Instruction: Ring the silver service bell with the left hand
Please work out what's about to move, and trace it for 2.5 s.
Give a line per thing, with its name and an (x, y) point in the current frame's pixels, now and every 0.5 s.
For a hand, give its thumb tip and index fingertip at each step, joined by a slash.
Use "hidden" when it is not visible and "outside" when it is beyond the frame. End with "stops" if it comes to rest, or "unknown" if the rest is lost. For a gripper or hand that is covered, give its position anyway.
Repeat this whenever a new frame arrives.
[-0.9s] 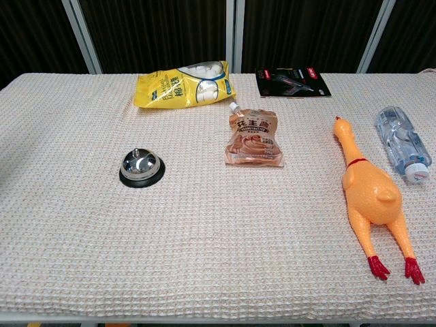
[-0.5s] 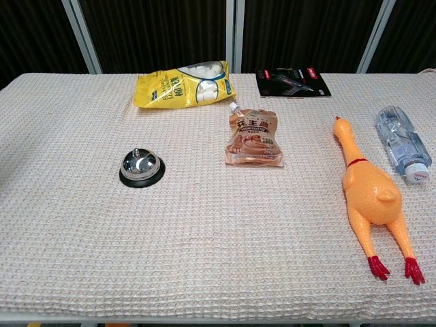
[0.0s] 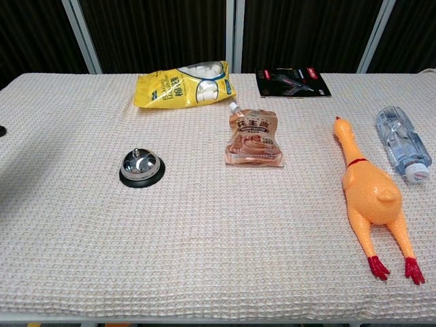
left robot hand: (0, 198)/(5, 131) (123, 168)/(127, 106) (154, 178)/(154, 120) (174, 192)/(172, 135) (175, 200)/(174, 143) (172, 194)/(171, 137)

